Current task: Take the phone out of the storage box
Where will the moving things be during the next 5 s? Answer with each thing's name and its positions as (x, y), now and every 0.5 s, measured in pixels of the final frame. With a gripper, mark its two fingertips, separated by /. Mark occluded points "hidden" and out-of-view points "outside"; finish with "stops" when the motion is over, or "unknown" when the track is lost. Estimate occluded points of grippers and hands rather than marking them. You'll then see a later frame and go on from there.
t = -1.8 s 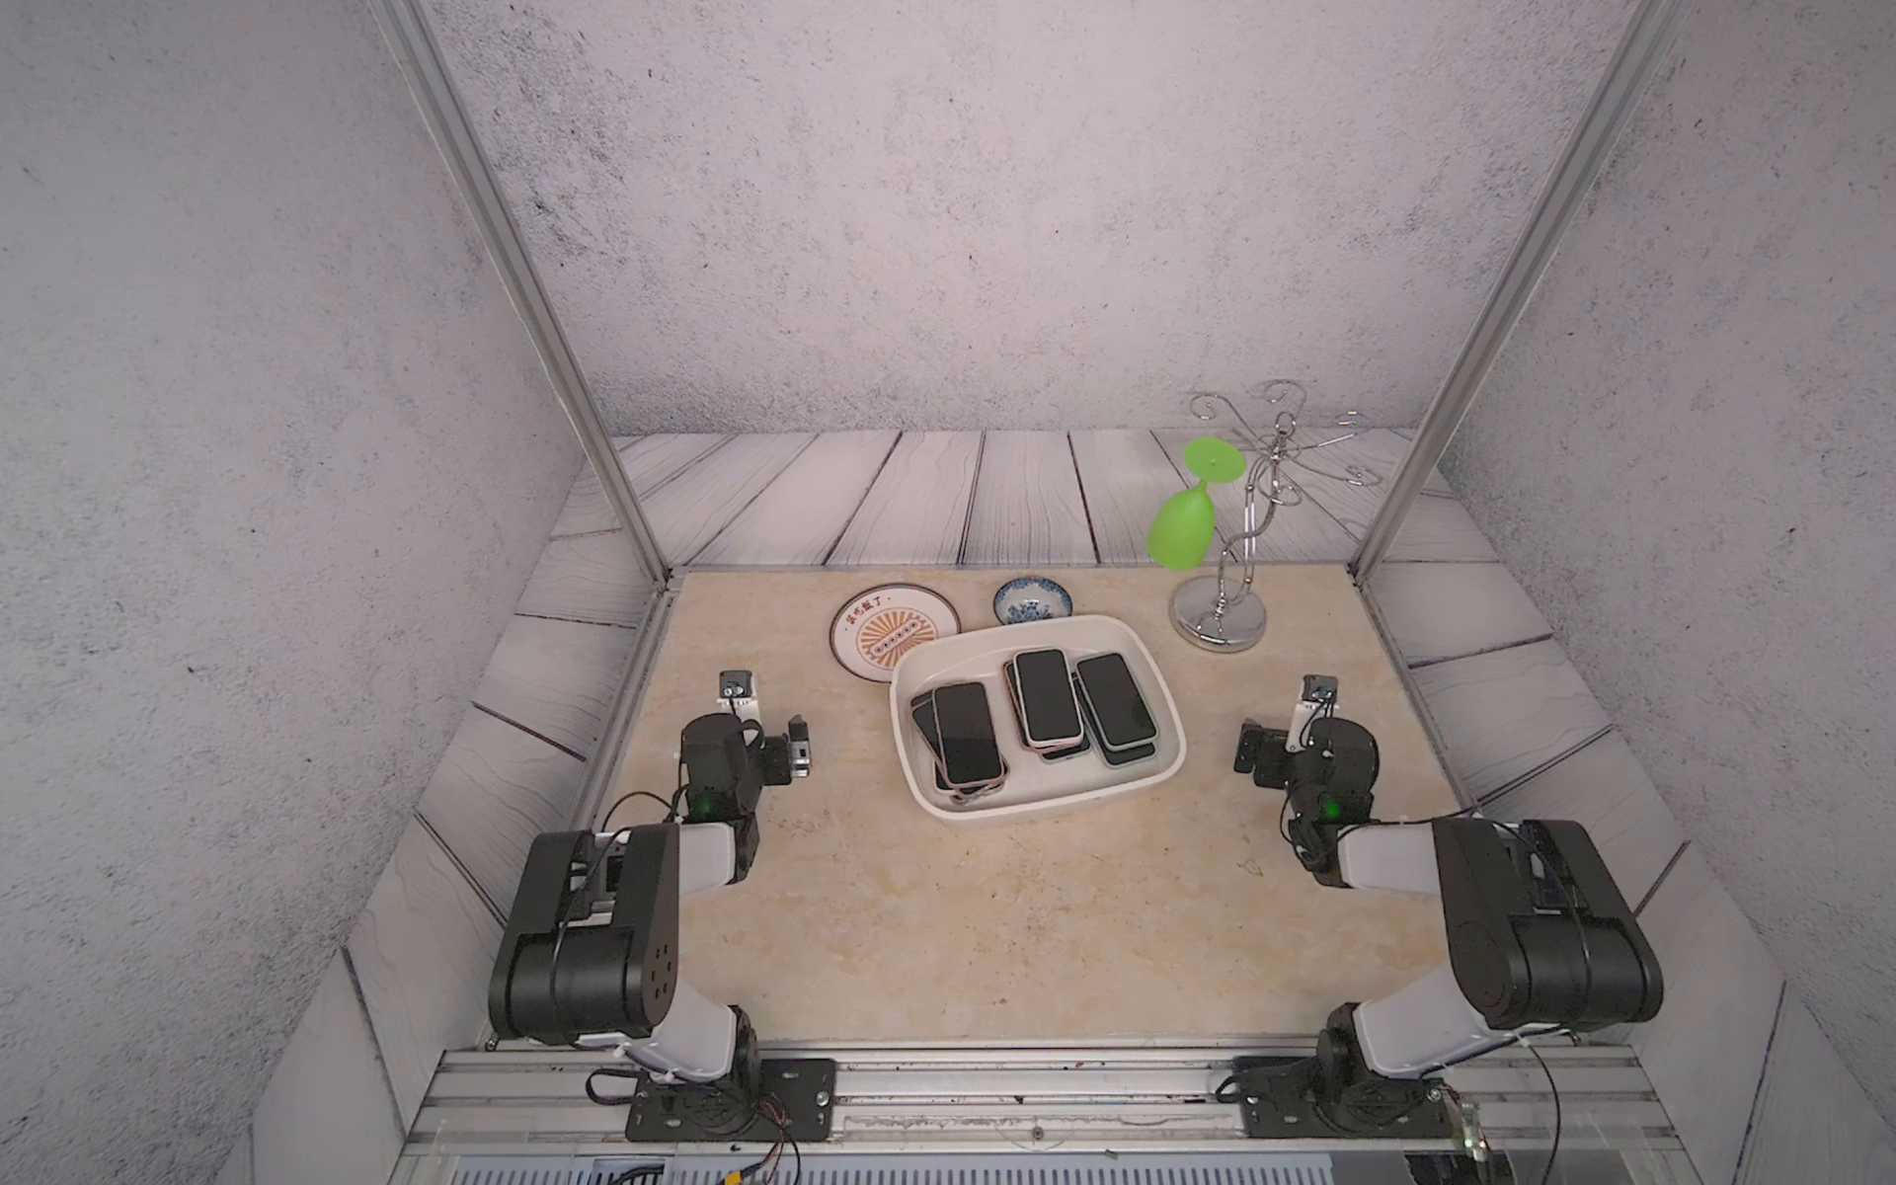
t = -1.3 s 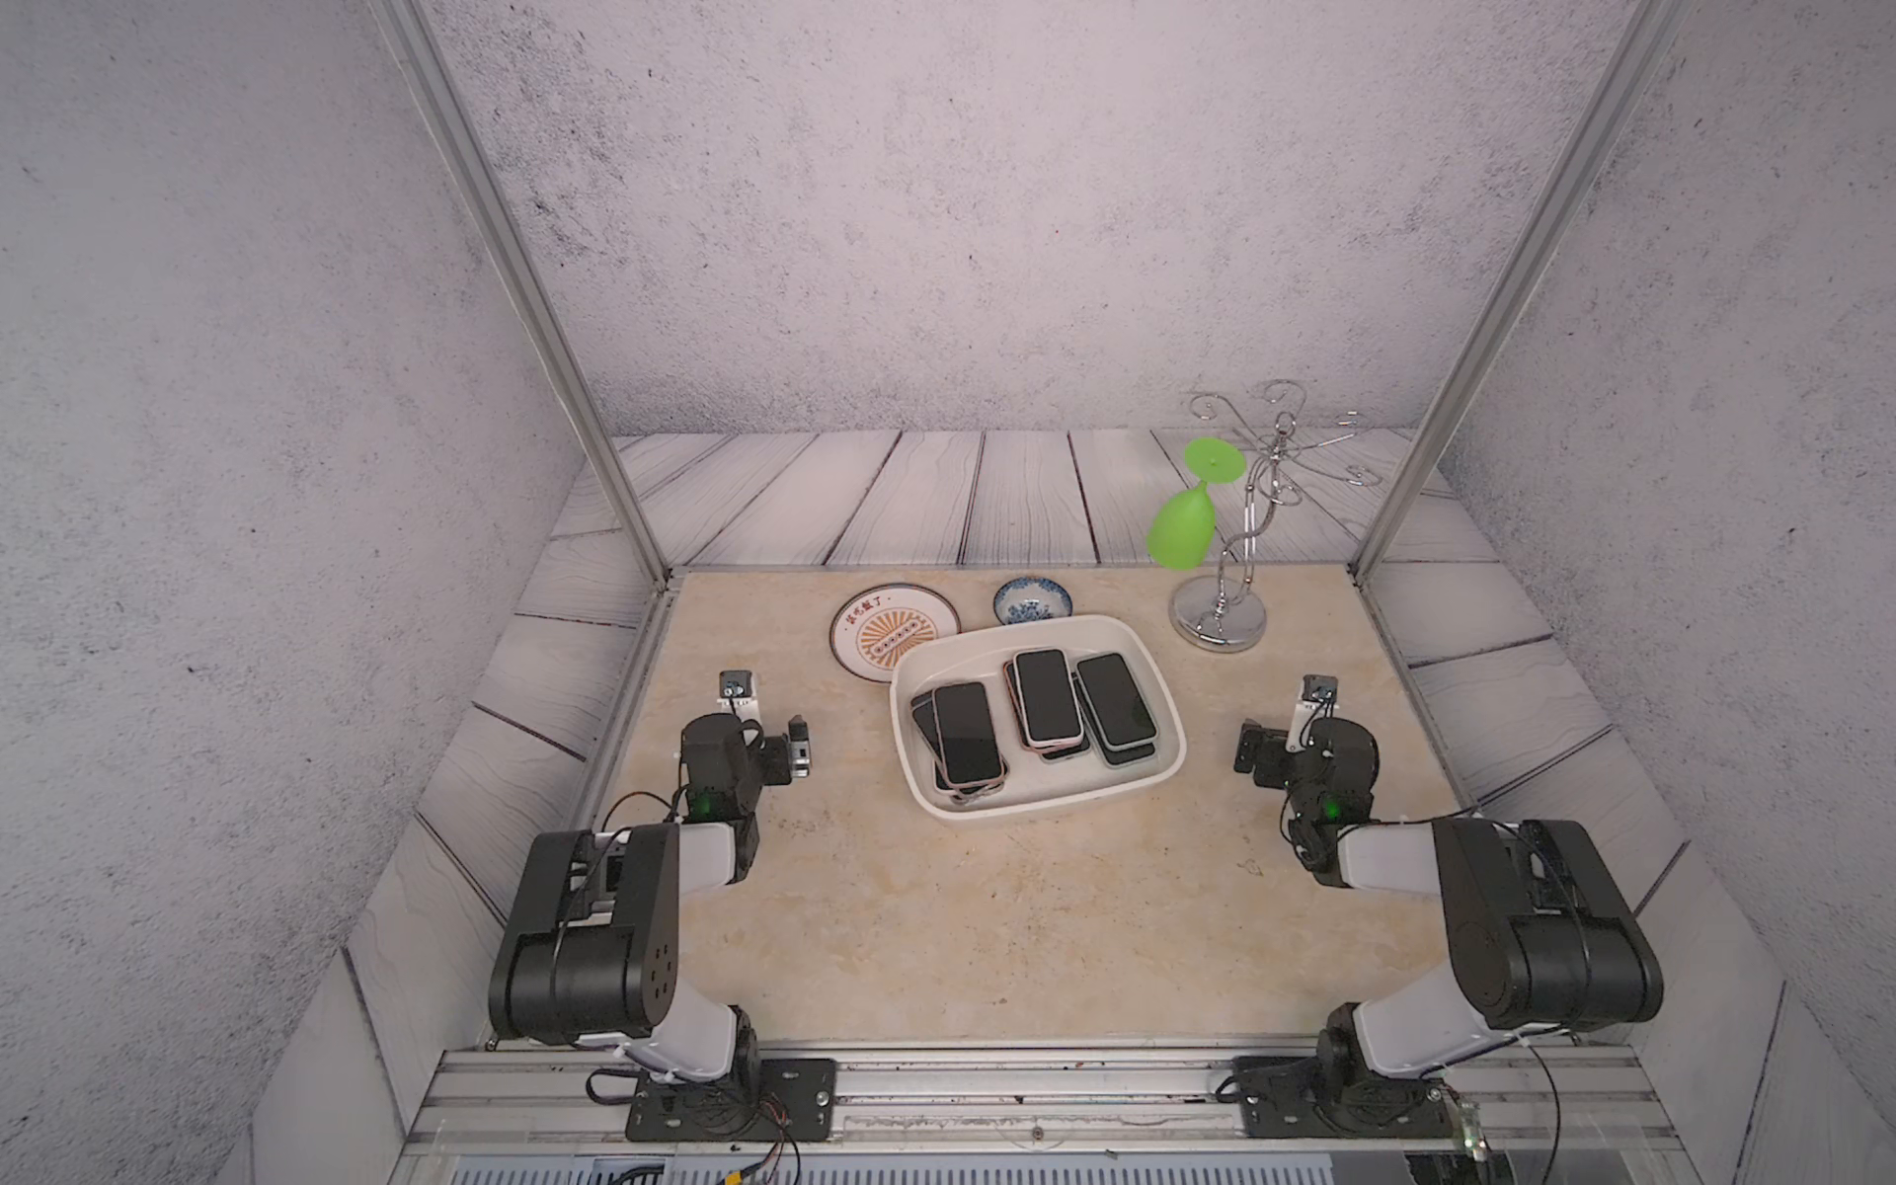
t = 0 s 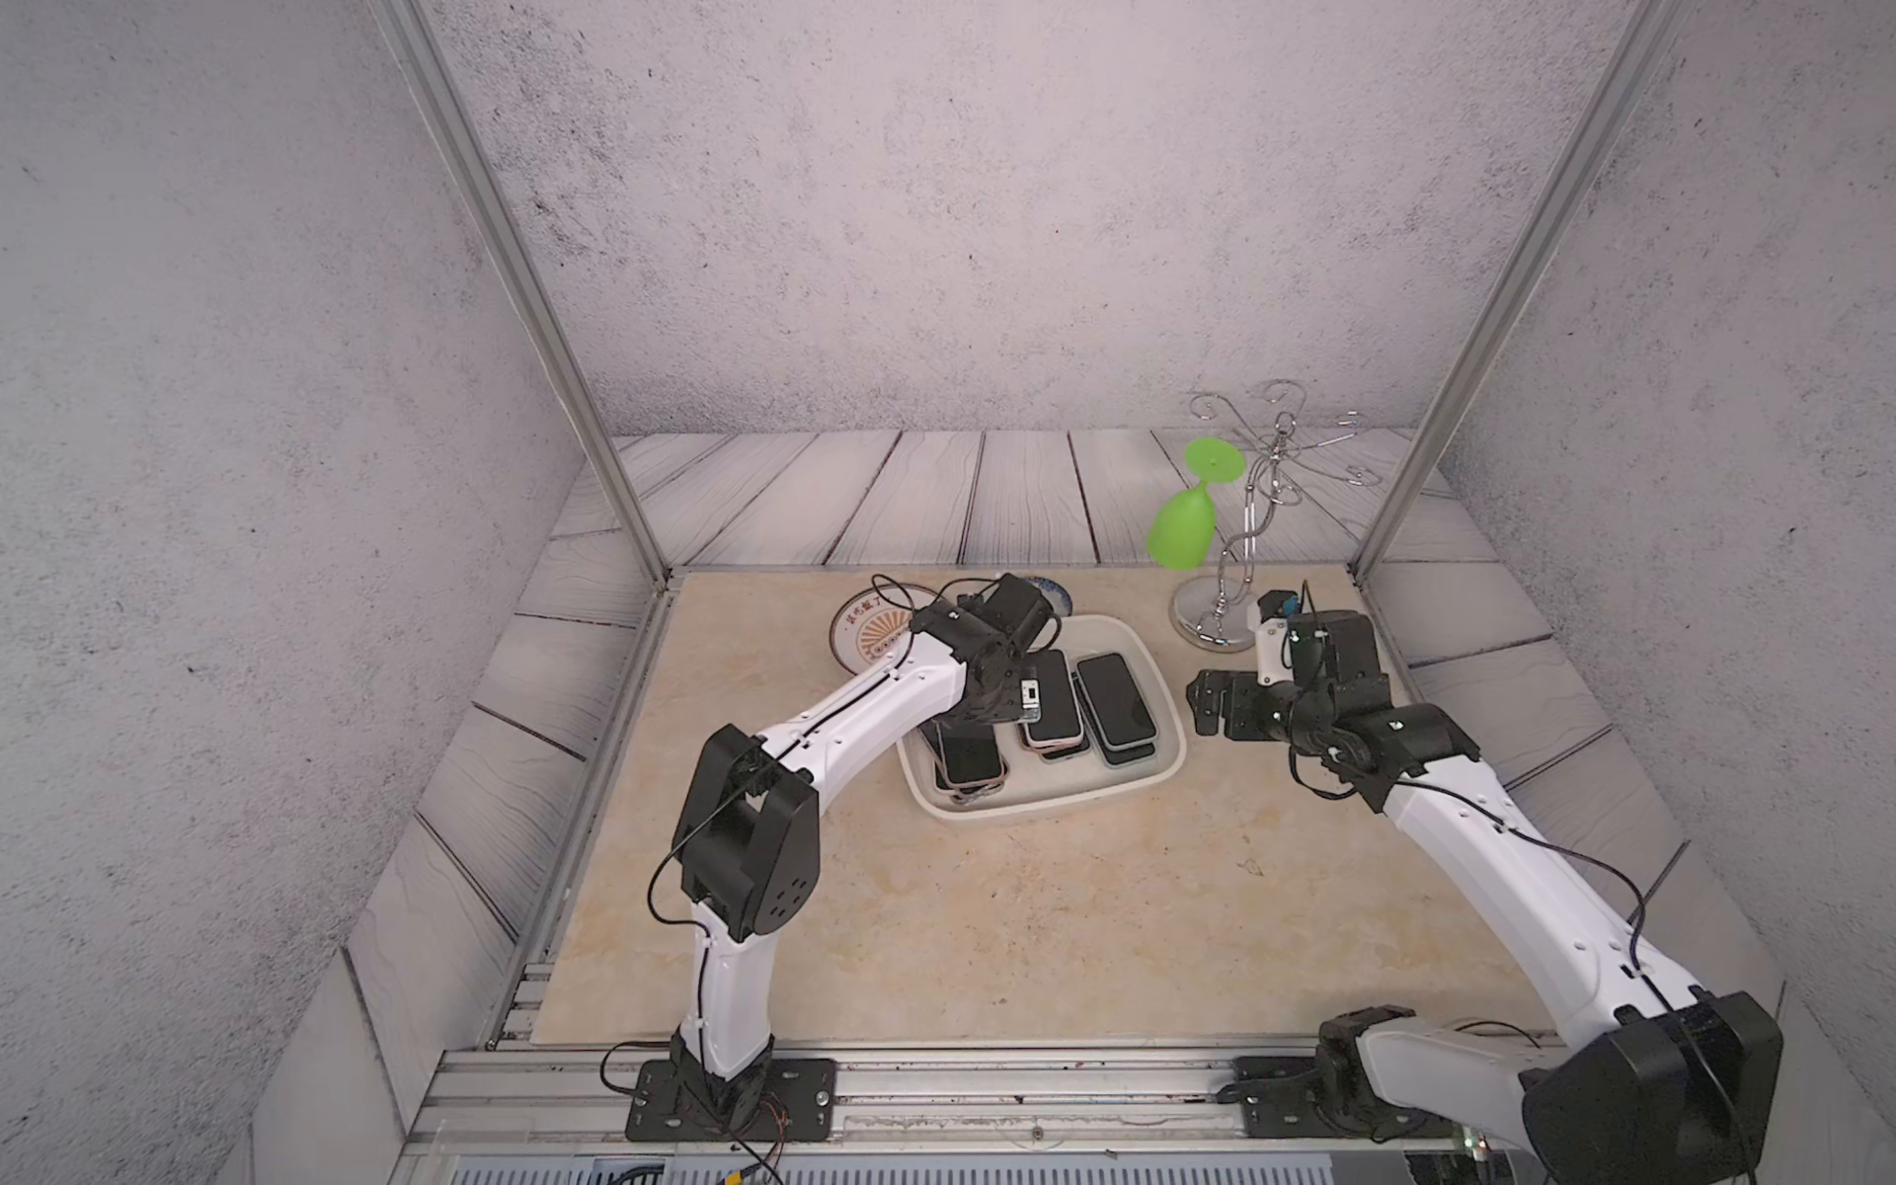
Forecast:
black phone with light rim: (966, 732) (966, 732) (964, 733) (963, 735) (967, 715) (970, 725) (1013, 766) (1034, 864) (1026, 907) stops
left gripper: (1007, 726)/(1025, 687) (942, 738)/(1004, 720) (936, 735)/(1000, 721) (930, 732)/(995, 723) (940, 712)/(999, 699) (948, 722)/(1001, 708) (939, 715)/(957, 677) (928, 726)/(936, 676) (945, 741)/(953, 692) (947, 733)/(975, 693) (930, 727)/(989, 699)
right gripper: (1197, 729)/(1191, 684) (1191, 747)/(1182, 702) (1185, 747)/(1175, 704) (1179, 747)/(1167, 705) (1119, 706)/(1103, 669) (1035, 710)/(1024, 676) (1039, 745)/(1033, 716) (1060, 837)/(1052, 814) (1043, 879)/(1030, 859) (1055, 883)/(1035, 861) (1078, 885)/(1053, 861)

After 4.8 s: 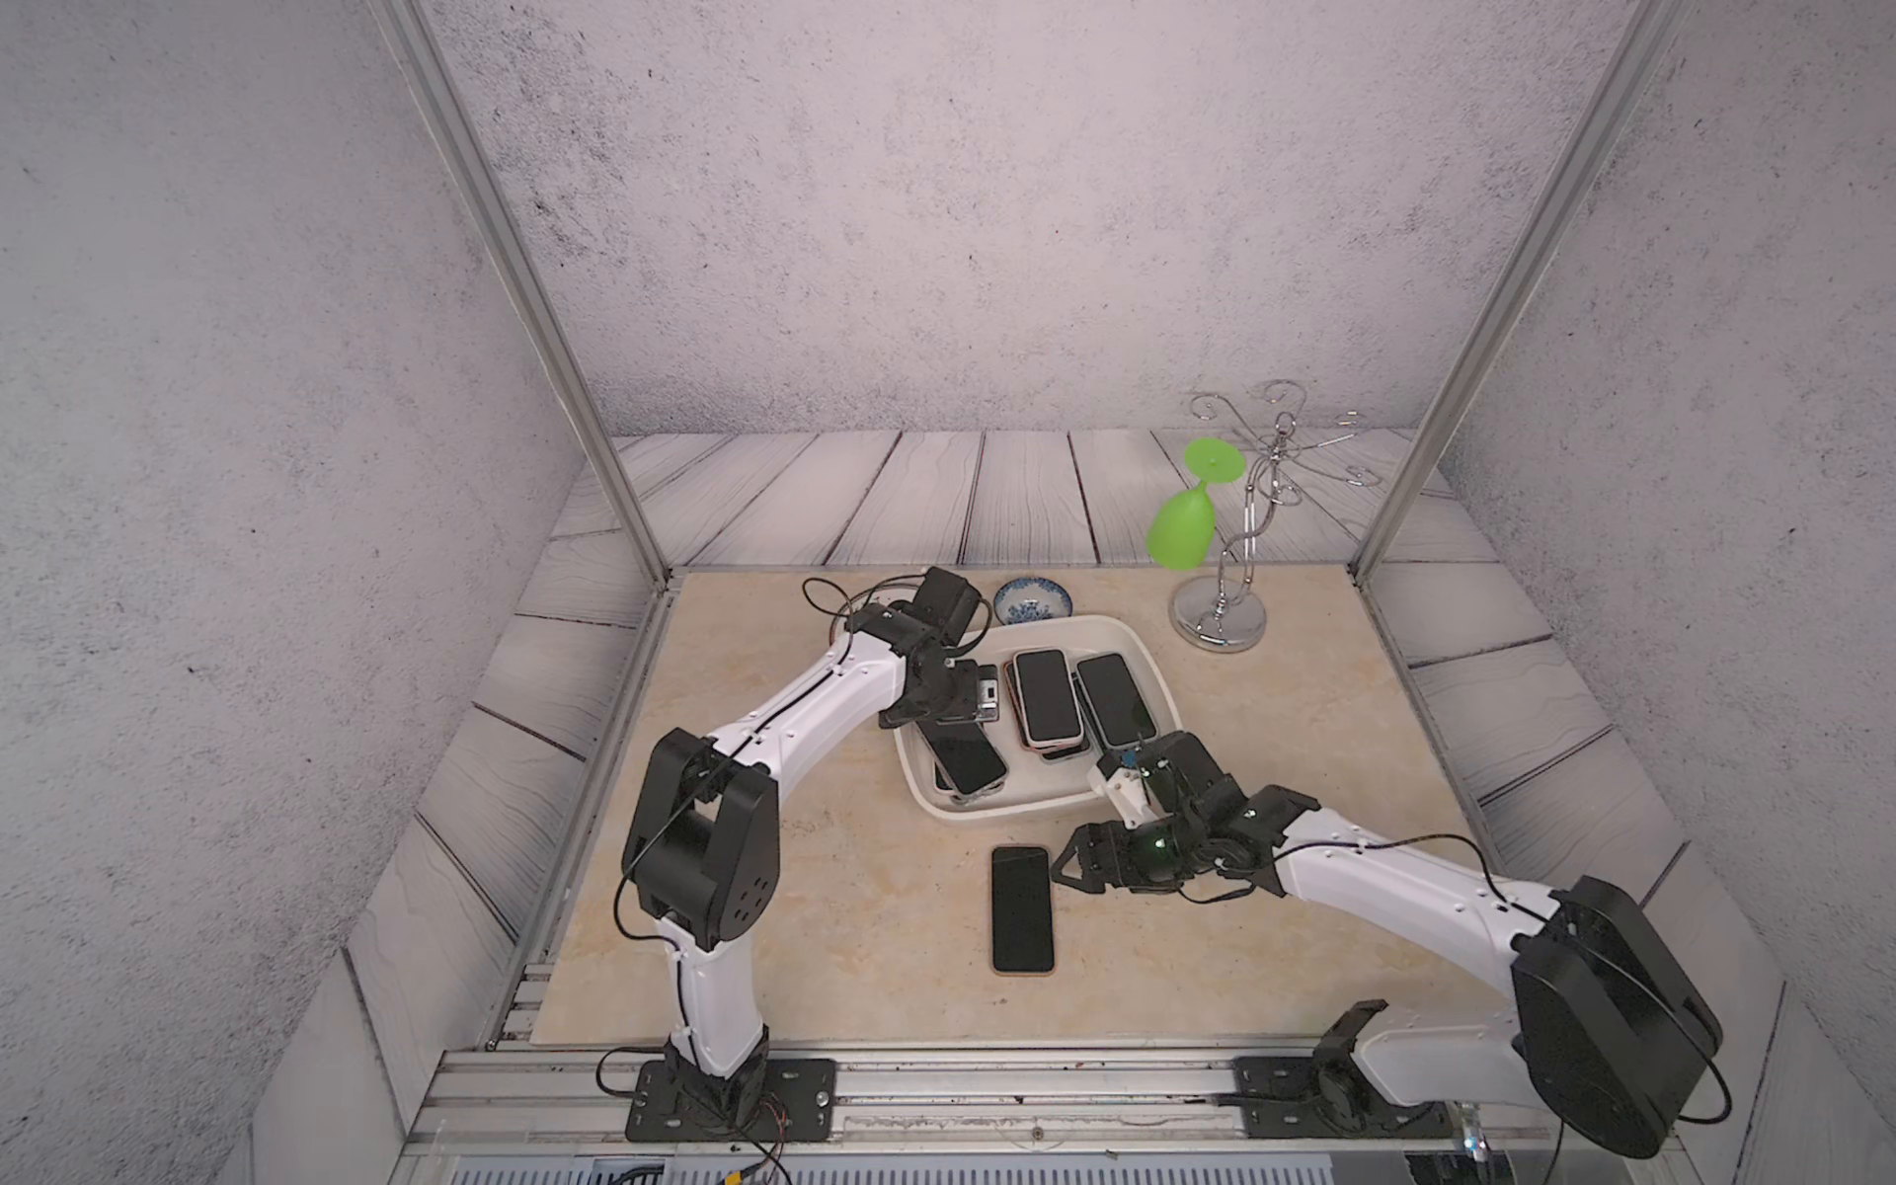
black phone with silver rim: (960, 741) (960, 741) (962, 741) (958, 738) (963, 709) (964, 723) (976, 737) (988, 750) (1005, 772) (1038, 826) (1071, 879)
left gripper: (936, 723)/(990, 693) (921, 733)/(987, 708) (922, 737)/(989, 719) (924, 733)/(990, 721) (933, 703)/(995, 685) (936, 717)/(997, 699) (951, 725)/(1000, 705) (966, 732)/(1003, 708) (975, 736)/(1000, 707) (961, 729)/(976, 688) (948, 723)/(952, 668)
right gripper: (1075, 889)/(1052, 865) (1083, 879)/(1054, 855) (1084, 879)/(1055, 855) (1080, 858)/(1050, 834) (1095, 730)/(1074, 692) (1044, 698)/(1019, 671) (1030, 700)/(1008, 675) (1021, 716)/(1006, 688) (1021, 739)/(1011, 710) (1057, 790)/(1043, 765) (1093, 842)/(1074, 819)

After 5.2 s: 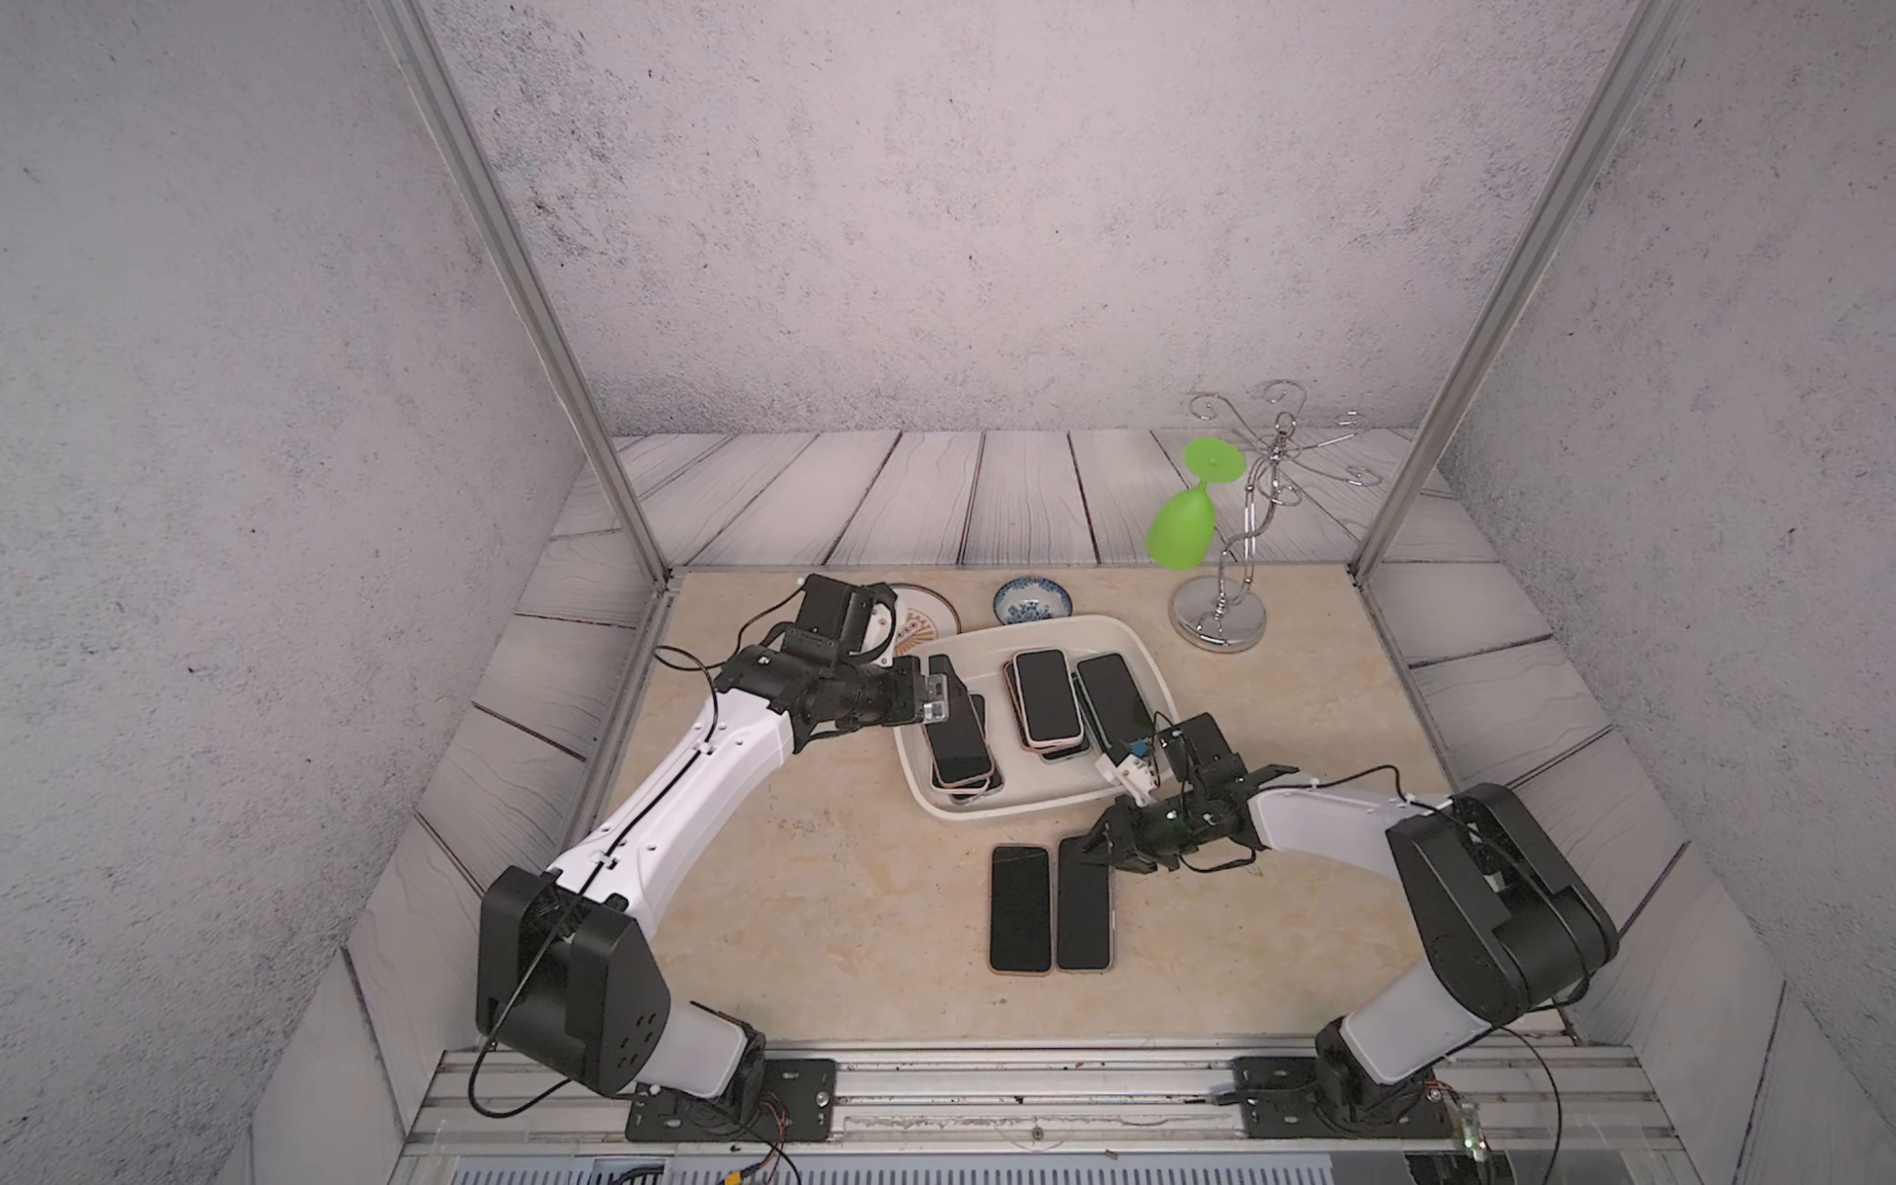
left gripper: (942, 720)/(942, 661) (945, 726)/(945, 667) (957, 735)/(965, 680) (956, 737)/(988, 694) (933, 729)/(991, 703) (921, 728)/(990, 712) (921, 732)/(990, 720) (924, 729)/(990, 717) (930, 711)/(992, 702) (948, 729)/(1001, 711) (954, 729)/(1007, 711)
right gripper: (1108, 862)/(1087, 841) (1117, 859)/(1090, 841) (1157, 884)/(1129, 869) (1152, 907)/(1126, 896) (1143, 886)/(1116, 869) (1138, 863)/(1111, 842) (1135, 850)/(1105, 829) (1129, 847)/(1096, 827) (1105, 752)/(1078, 717) (1055, 661)/(1025, 643) (1010, 696)/(990, 678)

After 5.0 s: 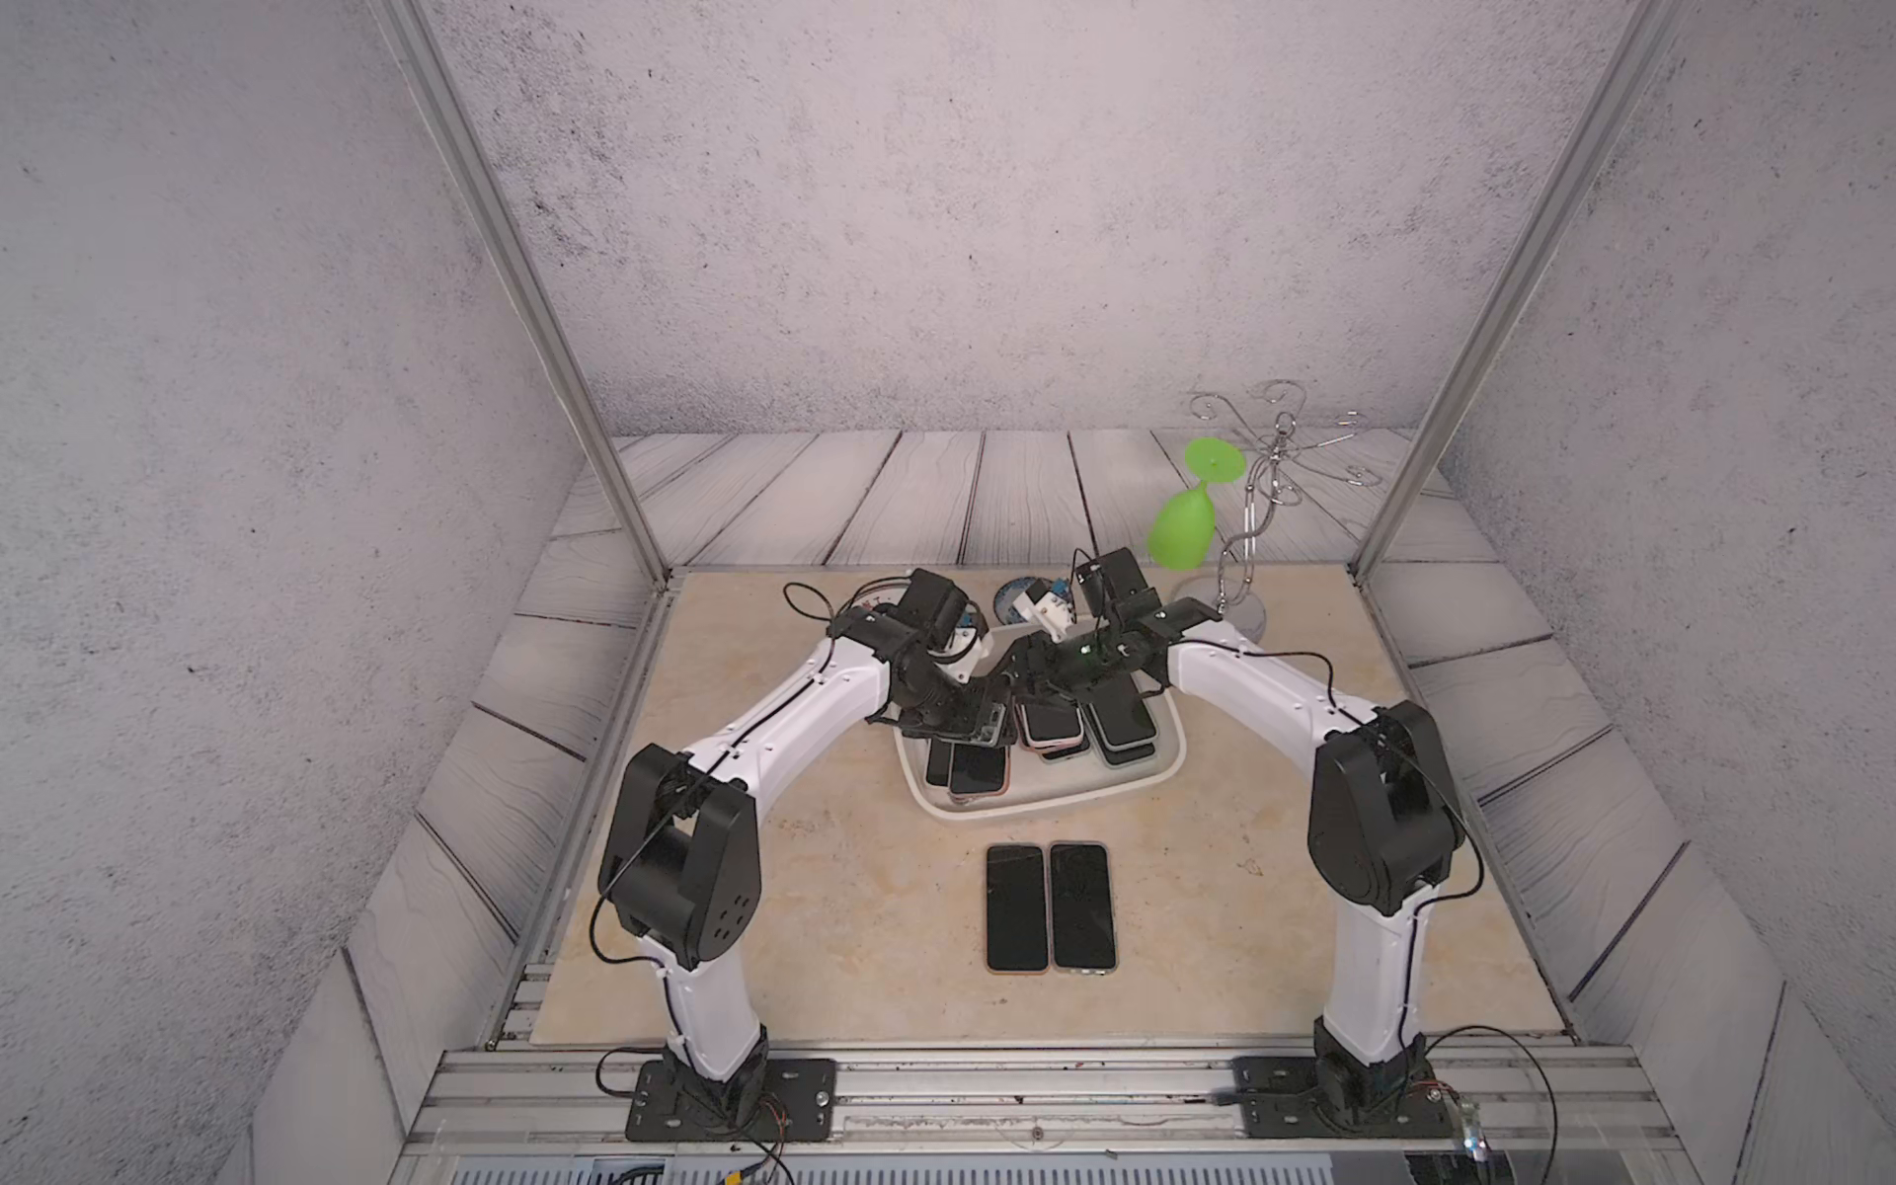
black phone with pink rim: (981, 735) (1086, 788) (1131, 826) (1134, 854) (1138, 883) stops
left gripper: (954, 729)/(1007, 711) (964, 703)/(990, 667) (967, 696)/(982, 651) (963, 701)/(978, 654) (960, 705)/(975, 658) (957, 723)/(975, 672) (942, 728)/(983, 698) (927, 734)/(991, 724) (924, 730)/(990, 729) (931, 713)/(994, 711) (938, 713)/(1000, 707)
right gripper: (1010, 696)/(990, 678) (1112, 764)/(1097, 740) (1153, 805)/(1139, 780) (1154, 829)/(1135, 806) (1155, 853)/(1132, 832) (1179, 903)/(1149, 880) (1180, 866)/(1151, 844) (1182, 828)/(1152, 807) (1172, 818)/(1143, 798) (1155, 733)/(1125, 704) (1061, 687)/(1034, 663)

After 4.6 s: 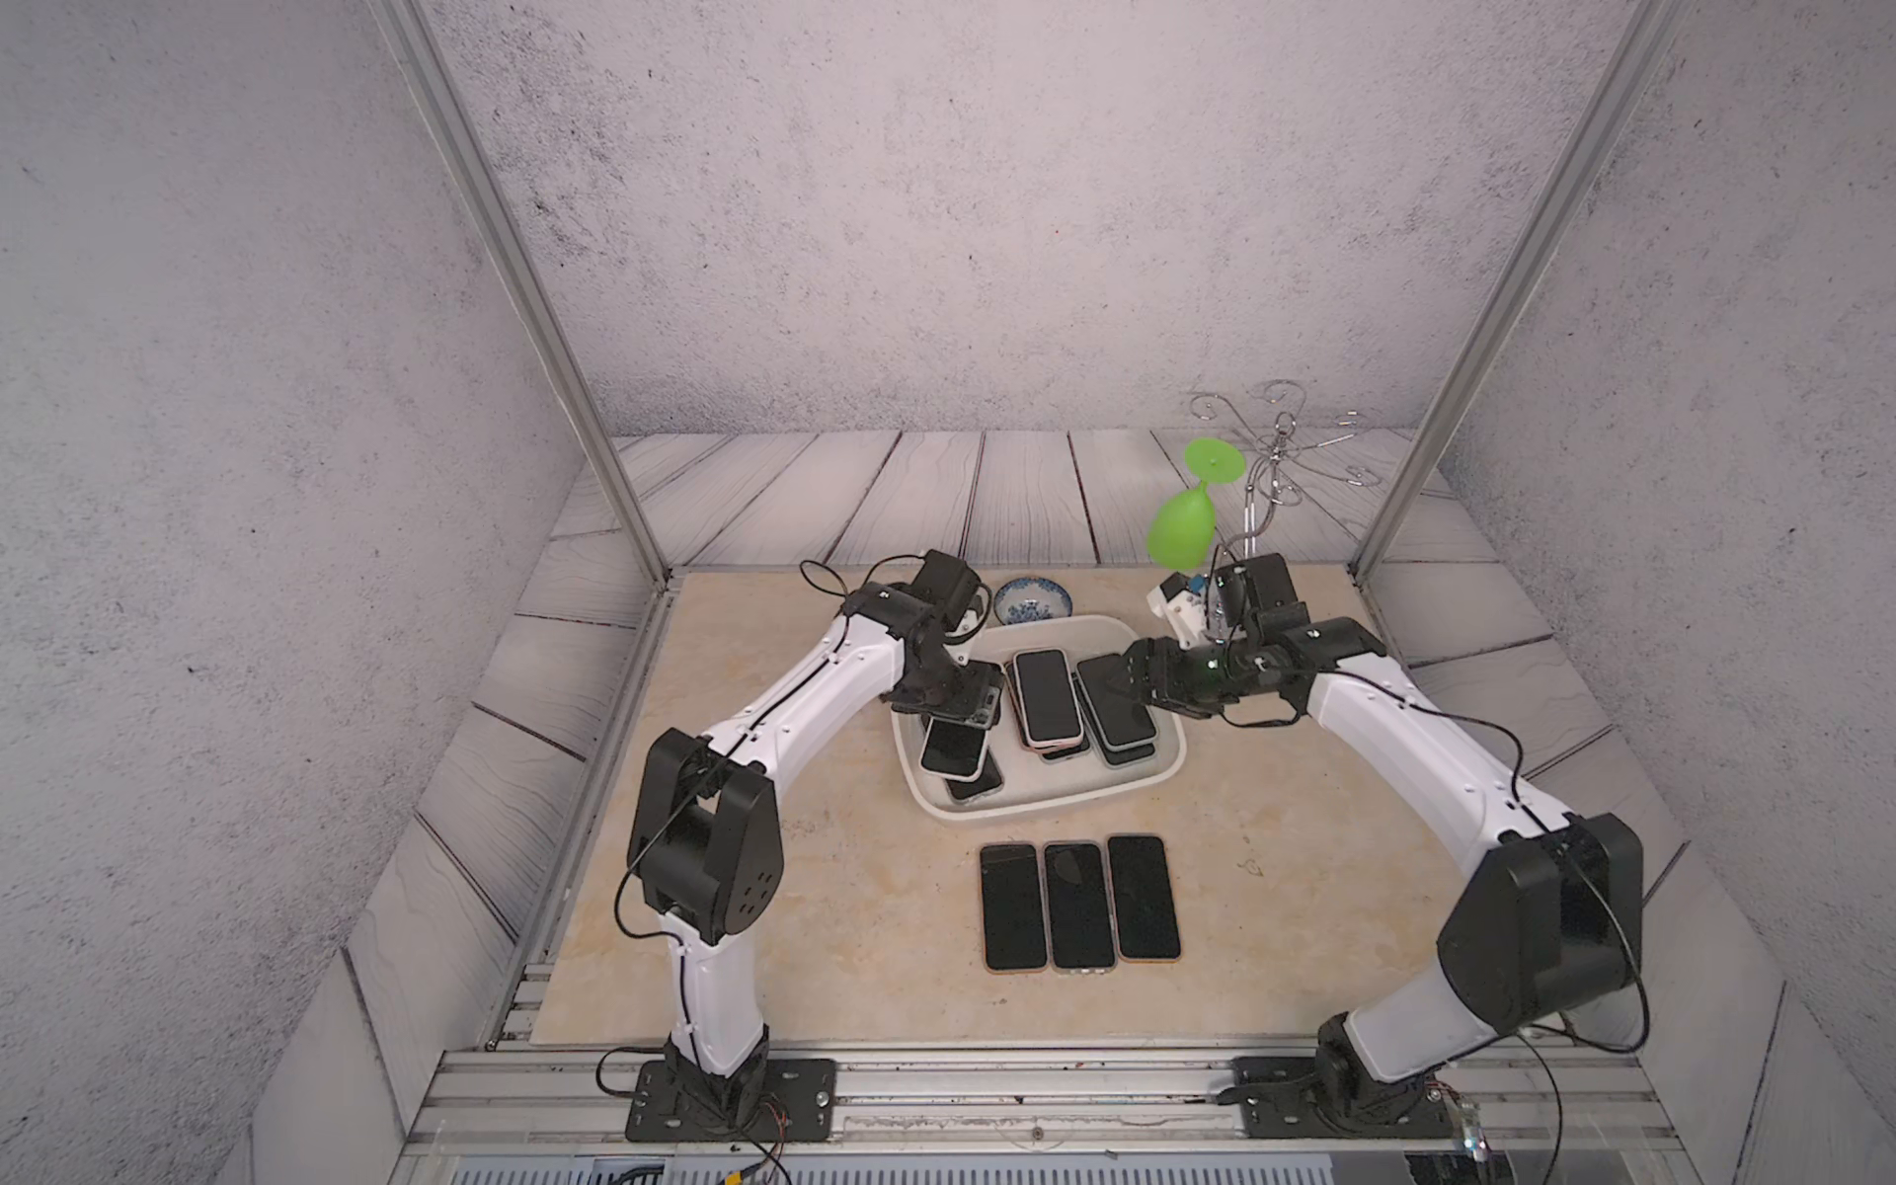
black phone with white rim: (960, 723) (966, 729) (975, 741) (1153, 799) (1208, 869) (1200, 886) stops
left gripper: (933, 708)/(995, 705) (939, 715)/(1001, 708) (937, 722)/(994, 709) (954, 674)/(972, 642) (963, 696)/(981, 667) (962, 700)/(981, 670) (958, 707)/(981, 680) (961, 714)/(989, 687) (965, 722)/(998, 693) (972, 727)/(1012, 698) (1022, 698)/(1075, 689)
right gripper: (1149, 705)/(1120, 672) (1034, 683)/(1008, 662) (1007, 709)/(995, 685) (1176, 771)/(1163, 746) (1220, 831)/(1193, 819) (1213, 849)/(1185, 834) (1225, 871)/(1193, 851) (1230, 861)/(1193, 837) (1234, 846)/(1192, 818) (1237, 828)/(1190, 796) (1220, 770)/(1184, 744)

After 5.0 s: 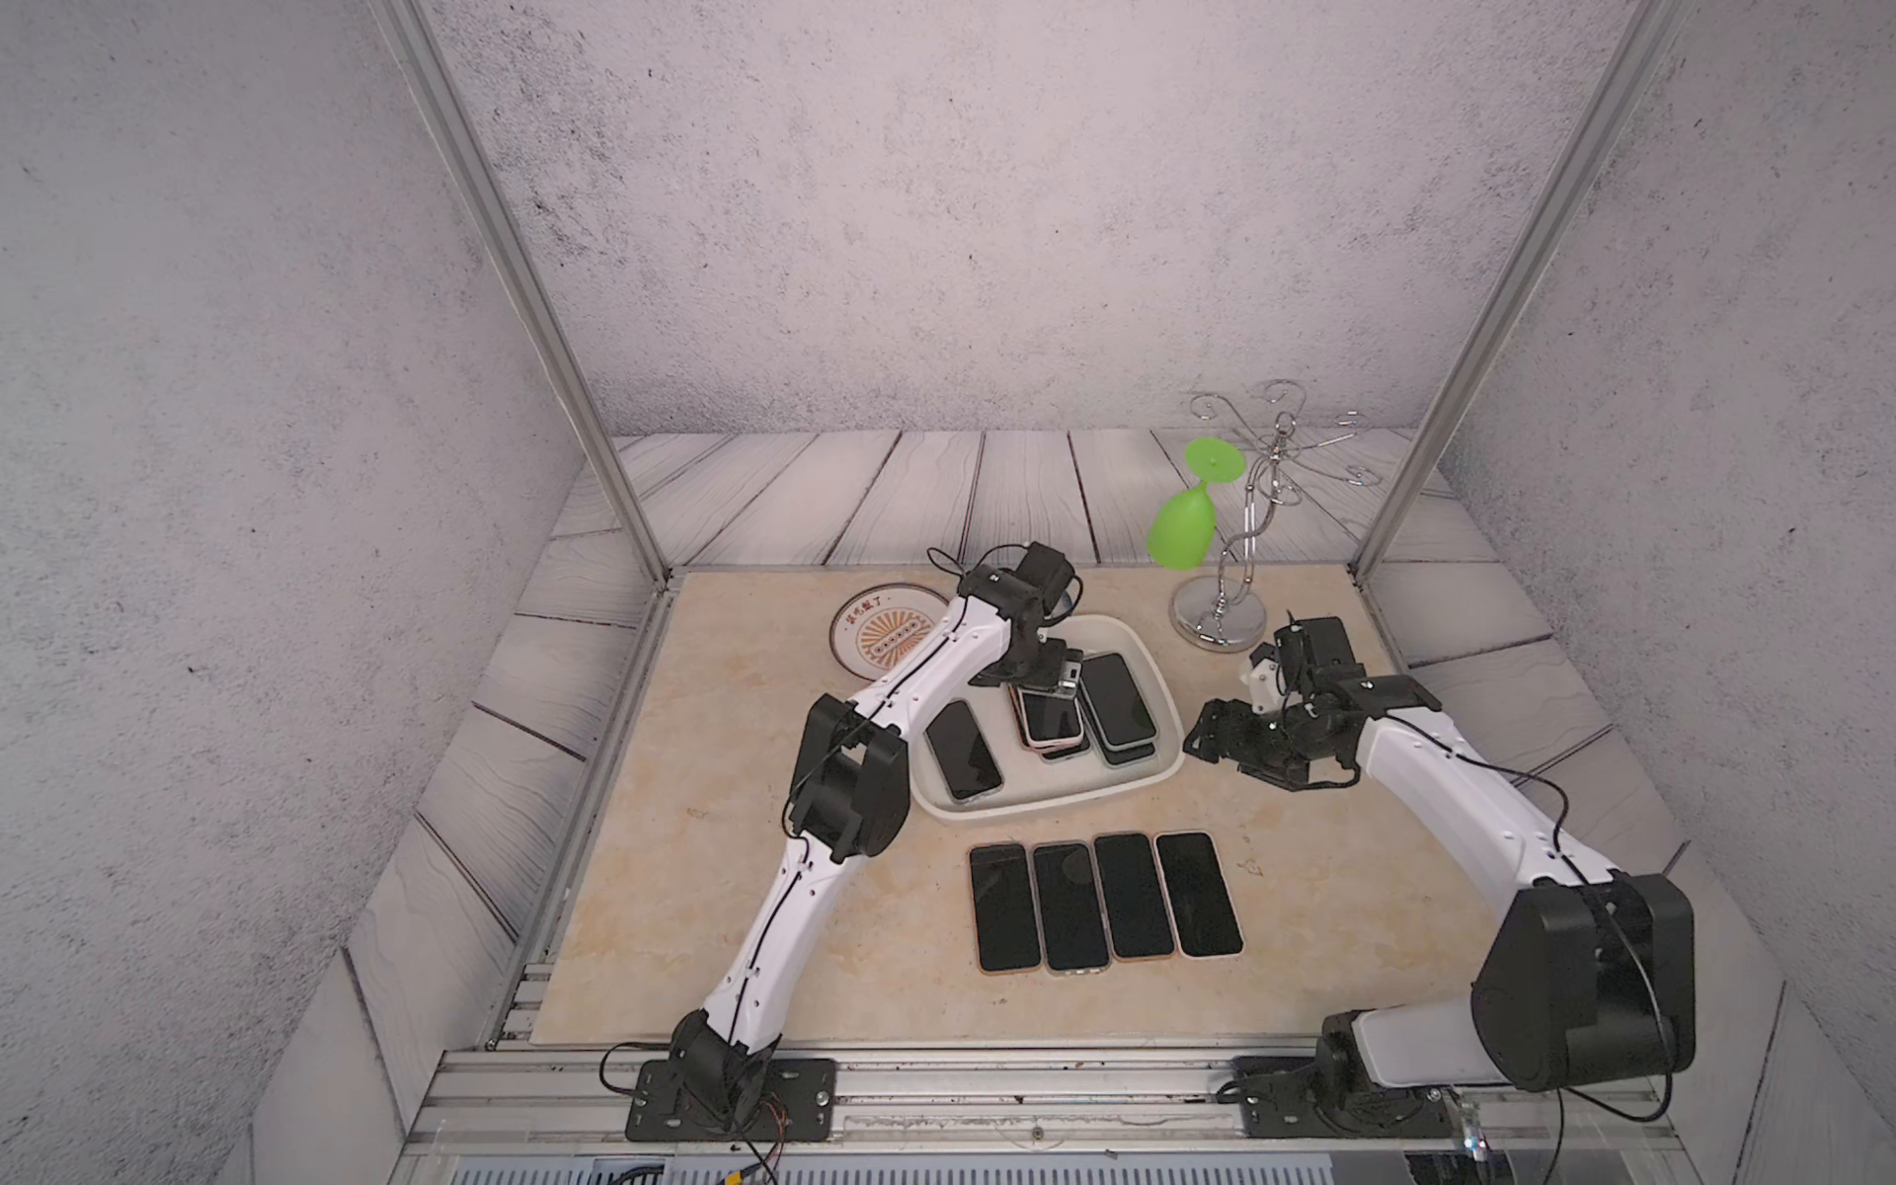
black phone with dark rim: (960, 750) (960, 750) (960, 750) (962, 750) (958, 747) (970, 712) (985, 682) (1015, 719) (1149, 786) (1250, 859) (1250, 874)
left gripper: (1022, 696)/(1075, 687) (1020, 723)/(1071, 707) (948, 729)/(1012, 714) (922, 736)/(993, 726) (921, 738)/(990, 724) (941, 704)/(1000, 686) (961, 674)/(1010, 652) (966, 676)/(1001, 650) (978, 712)/(1002, 684) (984, 765)/(1008, 741) (986, 769)/(1012, 745)
right gripper: (1221, 770)/(1185, 744) (1209, 768)/(1176, 744) (1190, 772)/(1157, 748) (1183, 773)/(1150, 750) (1173, 773)/(1140, 750) (1127, 751)/(1101, 721) (1066, 731)/(1046, 698) (1047, 749)/(1031, 724) (1174, 804)/(1153, 780) (1269, 870)/(1239, 847) (1272, 881)/(1241, 860)

